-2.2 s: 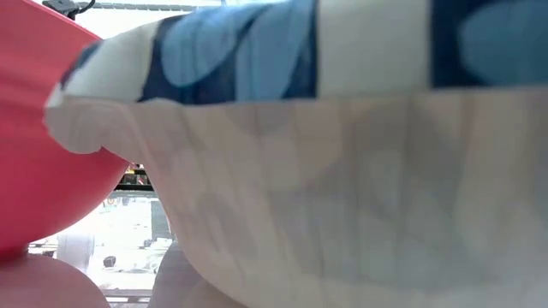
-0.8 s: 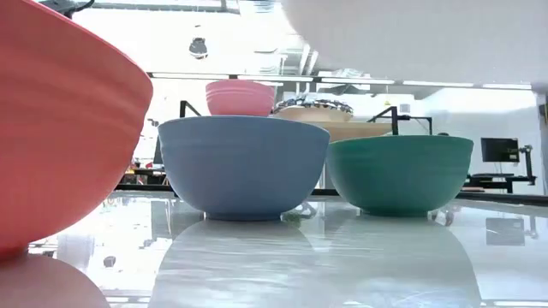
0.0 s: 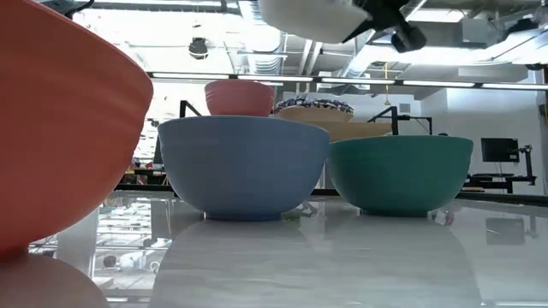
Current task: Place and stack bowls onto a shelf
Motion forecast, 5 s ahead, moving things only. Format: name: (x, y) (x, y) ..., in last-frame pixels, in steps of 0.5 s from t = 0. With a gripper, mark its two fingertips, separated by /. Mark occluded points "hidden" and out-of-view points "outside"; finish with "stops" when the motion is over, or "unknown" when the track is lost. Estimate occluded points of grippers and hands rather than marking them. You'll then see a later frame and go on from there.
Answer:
blue-patterned paper bowl: (317, 12) (328, 54) (314, 93) (312, 104) (324, 104) (332, 104) stops
blue-patterned paper bowl: (313, 111) (313, 111) (313, 111) (313, 111) (322, 112) (328, 112) stops
green bowl: (400, 175) (400, 175) (400, 175) (400, 175) (400, 175) (400, 175) (400, 175) (400, 175) (400, 175) (400, 175) (387, 134)
left gripper: (107, 82)/(89, 110) (107, 82)/(89, 110) (107, 82)/(89, 110) (107, 82)/(89, 110) (107, 82)/(89, 110) (108, 78)/(90, 106) (114, 73)/(97, 102) (114, 72)/(97, 102) (104, 76)/(87, 104) stops
right gripper: (341, 38)/(342, 43) (353, 60)/(352, 66) (342, 95)/(342, 101) (339, 95)/(342, 103) (348, 95)/(356, 103) (363, 86)/(375, 94) (382, 64)/(395, 71) (411, 67)/(425, 72) (428, 107)/(444, 111) (422, 146)/(436, 150) (414, 126)/(424, 130)

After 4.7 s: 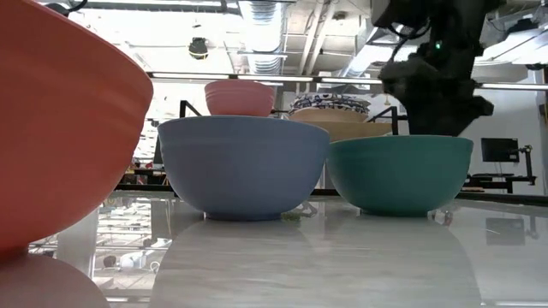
green bowl: (400, 175) (378, 108) (356, 41) (305, 19) (257, 47) (248, 67) (248, 83) (247, 96) (247, 94) (247, 89) (247, 89)
right gripper: (420, 161)/(432, 164) (410, 103)/(419, 107) (400, 46)/(406, 51) (341, 27)/(344, 33) (284, 52)/(286, 58) (271, 63)/(275, 71) (266, 70)/(275, 77) (259, 68)/(269, 75) (247, 63)/(253, 69) (245, 73)/(249, 77) (252, 49)/(255, 52)

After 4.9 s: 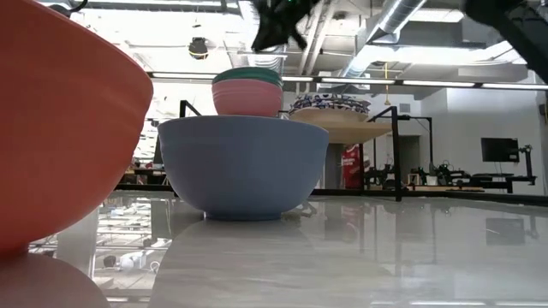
blue bowl: (243, 167) (243, 167) (243, 167) (243, 167) (243, 167) (243, 167) (246, 146) (254, 93) (262, 40) (264, 19) (259, 44)
right gripper: (252, 49)/(255, 52) outside (315, 37)/(327, 45) (281, 89)/(293, 94) (255, 134)/(267, 136) (258, 148)/(269, 151) (263, 138)/(273, 141) (271, 93)/(278, 97) (279, 47)/(284, 52) (282, 27)/(286, 33) (277, 45)/(284, 52)

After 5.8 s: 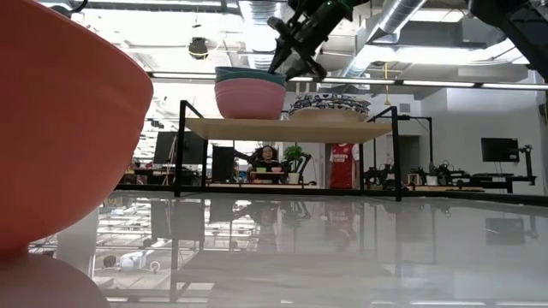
coral red bowl: (30, 127) (30, 127) (30, 127) (30, 127) (30, 127) (30, 127) (30, 127) (31, 127) (91, 94) (166, 53) (241, 12)
right gripper: (268, 74)/(282, 81) (265, 68)/(273, 73) (261, 62)/(264, 64) (254, 73)/(258, 76) (239, 37)/(241, 40) (190, 0)/(198, 9) (138, 32)/(156, 67) (109, 61)/(131, 125) (156, 49)/(173, 101) (217, 28)/(228, 59) (279, 6)/(283, 16)

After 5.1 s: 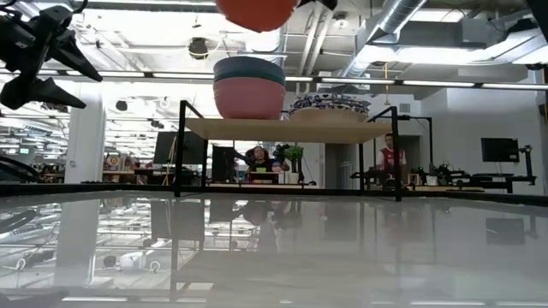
coral red bowl: (256, 4) (261, 38) (258, 63) (257, 73) (258, 79) (258, 79) (258, 79) (258, 76) (258, 73) stops
right gripper: (291, 2)/(295, 8) (284, 36)/(287, 43) (278, 63)/(281, 69) (274, 68)/(280, 74) (269, 62)/(281, 69) outside outside outside outside (250, 54)/(254, 58) outside

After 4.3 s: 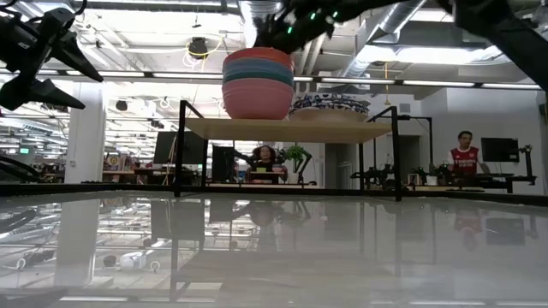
left gripper: (103, 80)/(85, 107) (103, 81)/(85, 107) (103, 82)/(85, 106) (104, 82)/(86, 106) (108, 98)/(90, 120) (116, 99)/(100, 119) (121, 67)/(118, 93) (99, 25)/(125, 64) (81, 7)/(119, 41) (77, 3)/(111, 20) (73, 0)/(103, 0)
right gripper: (250, 54)/(254, 58) outside outside (396, 0)/(391, 20) (403, 27)/(393, 47) (412, 67)/(400, 88) (414, 84)/(402, 103) (414, 89)/(403, 107) (420, 72)/(408, 92) (428, 39)/(417, 63) (437, 7)/(426, 33)

